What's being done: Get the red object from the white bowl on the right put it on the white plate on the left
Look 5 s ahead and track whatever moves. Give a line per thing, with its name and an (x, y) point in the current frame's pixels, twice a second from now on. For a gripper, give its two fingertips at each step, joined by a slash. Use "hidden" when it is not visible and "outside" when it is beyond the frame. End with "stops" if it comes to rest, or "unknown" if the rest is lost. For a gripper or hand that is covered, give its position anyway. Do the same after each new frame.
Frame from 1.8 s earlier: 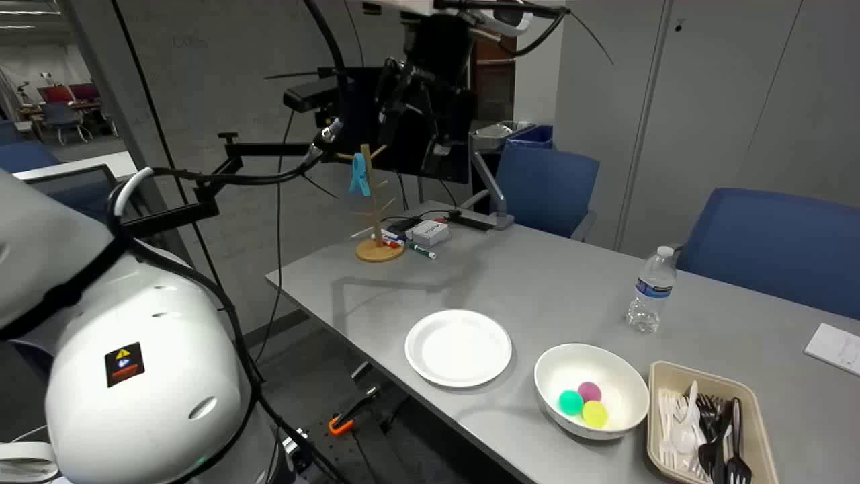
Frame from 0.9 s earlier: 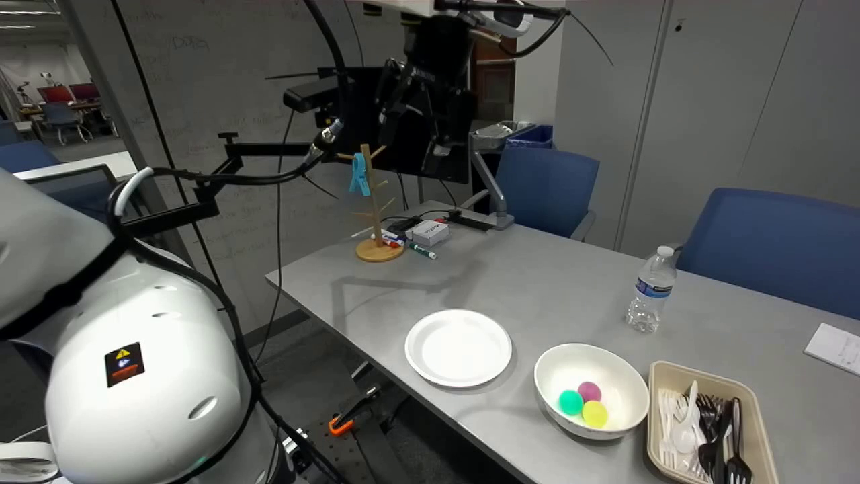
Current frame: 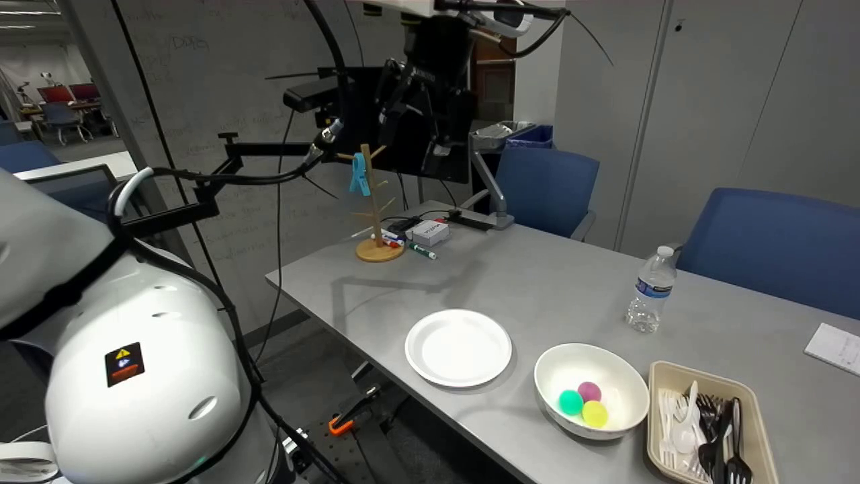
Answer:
gripper: (430, 172)/(389, 147) (430, 172)/(389, 147) (427, 155)/(387, 133) (418, 37)/(380, 33) (428, 42)/(390, 39) (507, 127)/(472, 119) (549, 230)/(520, 207) (548, 234)/(521, 211) (568, 266)/(540, 239) (595, 332)/(570, 297) (595, 354)/(571, 317)

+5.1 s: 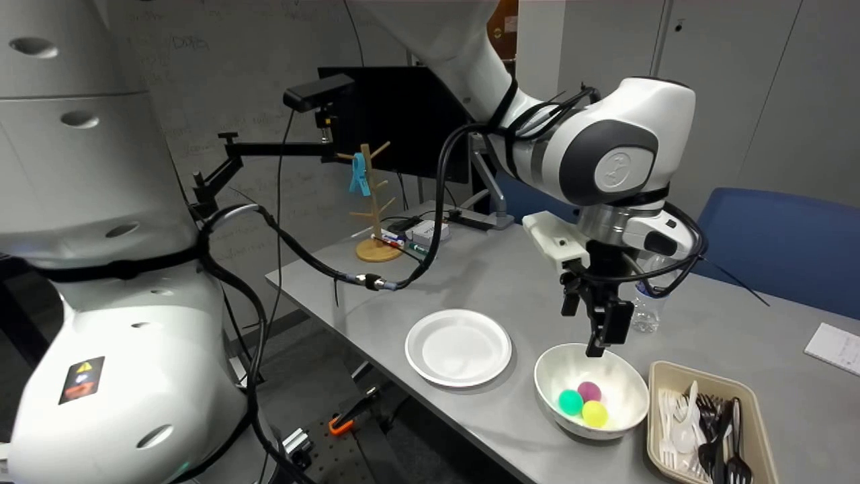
pinkish-red ball: (589, 393) (589, 393) (589, 393) (588, 393) (586, 393) (583, 389) (581, 386) (571, 382) (567, 380) (560, 377) (614, 406)
green ball: (571, 402) (571, 402) (571, 402) (570, 402) (567, 401) (567, 400) (567, 399) (567, 401) (566, 401) (558, 398) (591, 395)
yellow ball: (594, 414) (594, 414) (594, 414) (593, 414) (593, 414) (591, 413) (590, 413) (586, 416) (585, 418) (576, 416) (570, 402)
gripper: (594, 356)/(570, 318) (591, 379)/(569, 340) (599, 405)/(578, 363) (609, 422)/(588, 377) (612, 421)/(593, 383) (604, 411)/(598, 398) (605, 409)/(600, 398) (606, 423)/(589, 388) (604, 426)/(583, 383) (595, 424)/(575, 382) (579, 397)/(560, 357)

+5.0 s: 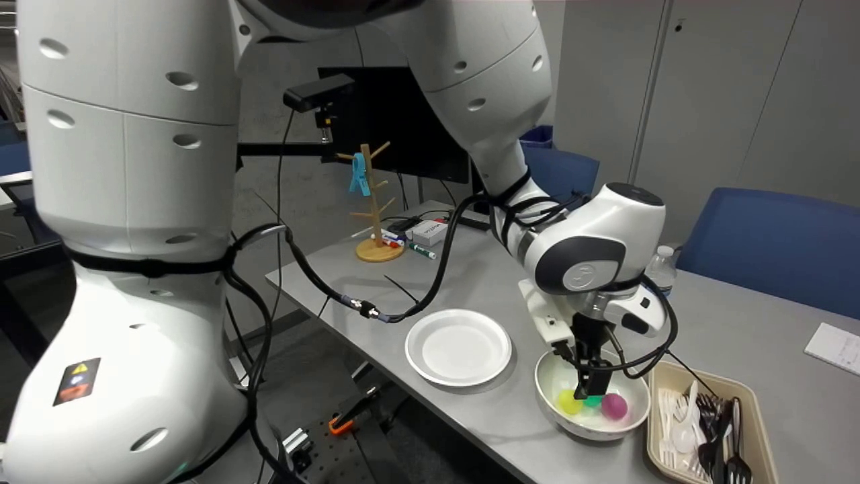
pinkish-red ball: (614, 406) (575, 400) (587, 396) (598, 394) stops
green ball: (591, 395) (596, 415) (580, 407) (568, 399) stops
yellow ball: (570, 402) (592, 394) (591, 406) (588, 415) stops
gripper: (579, 397)/(560, 357) (578, 387)/(557, 347) (588, 386)/(567, 345) (594, 398)/(573, 356) (597, 409)/(576, 367) (619, 422)/(595, 379) (625, 420)/(600, 378) (622, 421)/(598, 379) (619, 420)/(596, 379) (617, 420)/(594, 380) (611, 421)/(592, 384)

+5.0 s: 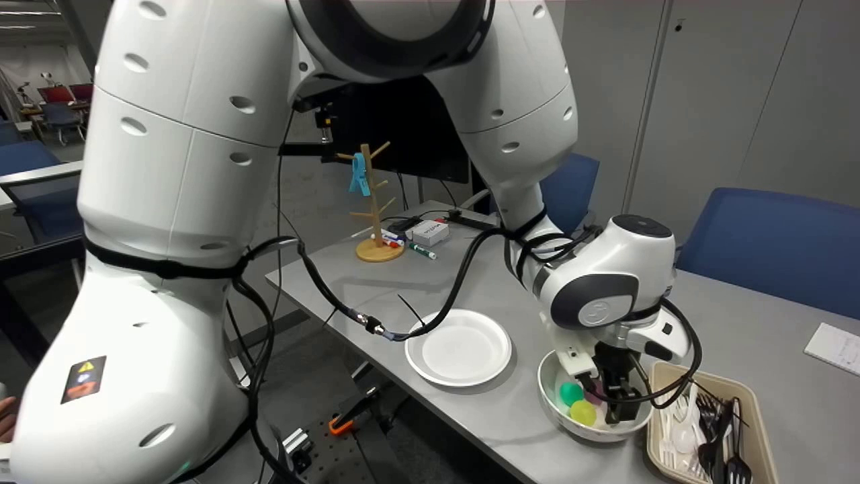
pinkish-red ball: (595, 393) (595, 393) (597, 383) (588, 358) (555, 331) (524, 313) (502, 330) (488, 345) (484, 355) stops
gripper: (611, 421)/(592, 384) (603, 408)/(593, 389) (603, 403)/(594, 384) (609, 373)/(597, 355) (575, 336)/(563, 321) (527, 324)/(516, 309) (503, 341)/(494, 325) (491, 357)/(482, 341) (493, 364)/(475, 331) (505, 347)/(482, 313) (532, 322)/(503, 292)

